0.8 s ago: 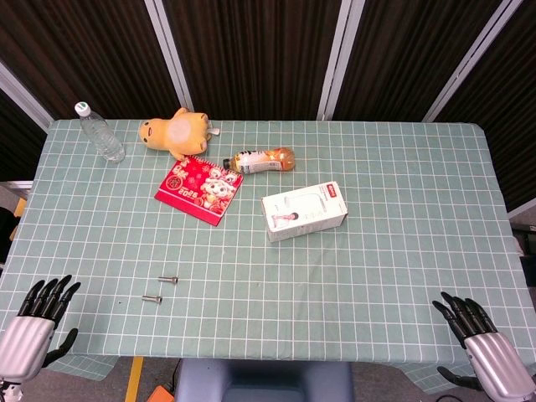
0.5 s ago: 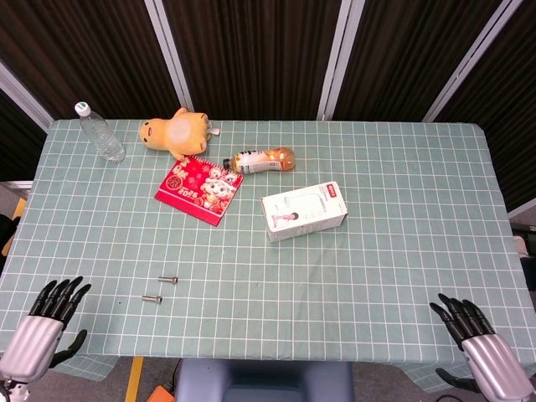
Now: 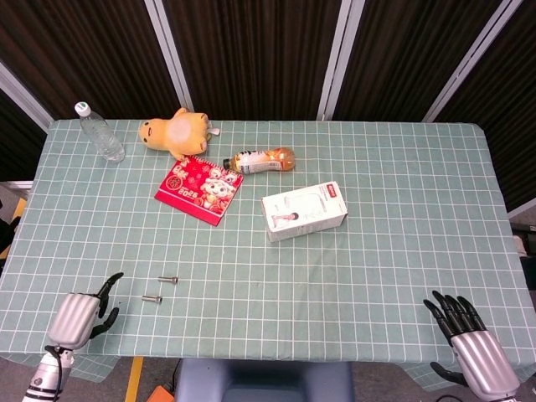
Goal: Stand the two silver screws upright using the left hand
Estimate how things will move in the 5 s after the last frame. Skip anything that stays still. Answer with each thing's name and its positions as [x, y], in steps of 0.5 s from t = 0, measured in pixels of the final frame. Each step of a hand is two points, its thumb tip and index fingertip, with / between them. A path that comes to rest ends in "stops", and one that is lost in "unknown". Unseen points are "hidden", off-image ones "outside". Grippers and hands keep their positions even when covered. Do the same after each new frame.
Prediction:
left robot hand: [116, 308]/[122, 274] [130, 305]/[134, 286] [141, 303]/[143, 292] [146, 302]/[148, 295] [147, 302]/[148, 296] [146, 301]/[147, 295] [150, 302]/[152, 294] [149, 297]/[152, 284] [152, 286]/[156, 269] [167, 281]/[171, 265] [166, 282]/[168, 269]

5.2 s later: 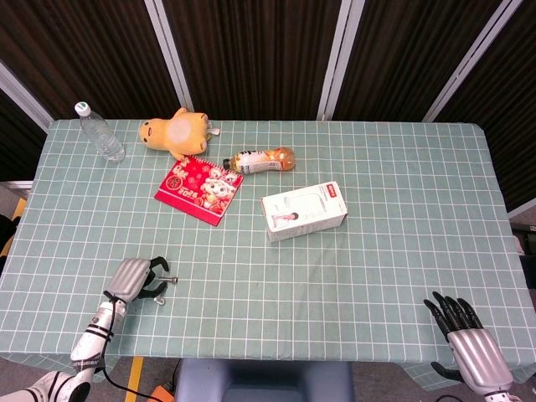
silver screw: [168, 280] [168, 280] [167, 279] [168, 277] [169, 278] [169, 281] [163, 277] [155, 276] [148, 276] hidden hidden
left robot hand: [165, 283]/[167, 271] [163, 282]/[164, 275] [162, 281]/[162, 275] [162, 280]/[162, 273] [163, 281]/[163, 275] [162, 283]/[163, 276] [155, 279]/[156, 273] [149, 278]/[150, 271] [144, 277]/[146, 270] stops

